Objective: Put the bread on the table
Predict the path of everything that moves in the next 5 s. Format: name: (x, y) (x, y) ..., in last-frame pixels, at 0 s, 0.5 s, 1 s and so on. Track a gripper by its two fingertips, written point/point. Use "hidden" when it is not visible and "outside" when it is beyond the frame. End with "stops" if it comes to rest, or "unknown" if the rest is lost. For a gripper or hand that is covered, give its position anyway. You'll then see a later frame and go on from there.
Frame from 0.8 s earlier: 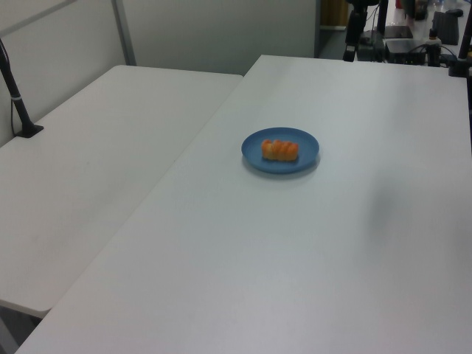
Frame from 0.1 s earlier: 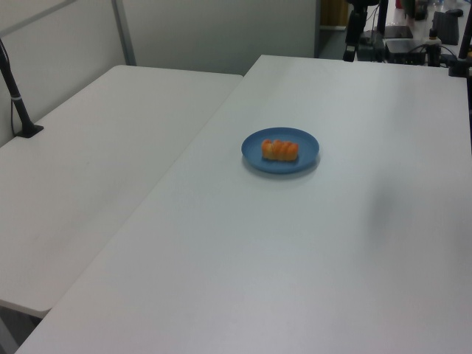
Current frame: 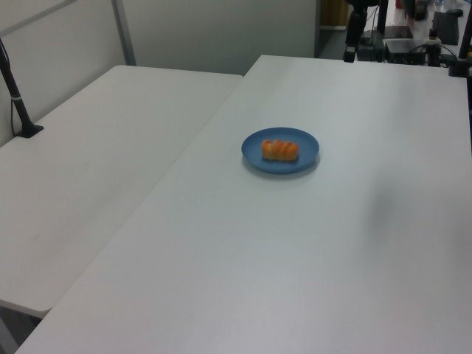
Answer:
orange bread roll: (280, 150) (280, 150) (280, 150) (280, 150) (280, 150) (280, 150) (280, 150) (280, 149) (280, 147) (281, 138) (284, 117)
gripper: (353, 51)/(348, 62) (347, 58)/(343, 70) (310, 79)/(303, 91) (291, 101)/(286, 118) (285, 122)/(280, 139) (283, 135)/(278, 153) (283, 143)/(279, 157) (282, 146)/(279, 156) (282, 146)/(281, 152) (283, 141)/(281, 146) (286, 121)/(284, 126)

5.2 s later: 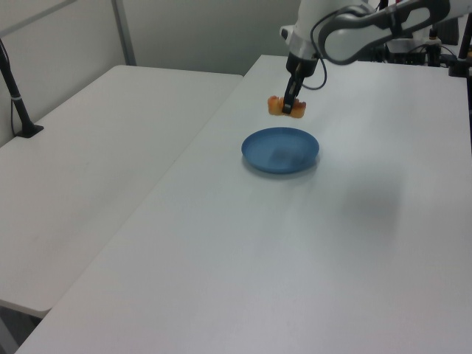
orange bread roll: (287, 107) (303, 76) (310, 66) (310, 66) (307, 76) (308, 81) (310, 84) (310, 87) stops
gripper: (288, 109)/(286, 113) (304, 77)/(302, 81) (315, 65)/(314, 69) (313, 65)/(312, 69) (307, 76)/(306, 81) (309, 81)/(307, 85) (311, 84)/(310, 88) (313, 84)/(310, 92) (312, 71)/(306, 88) (323, 37)/(314, 50) (368, 18)/(353, 26)

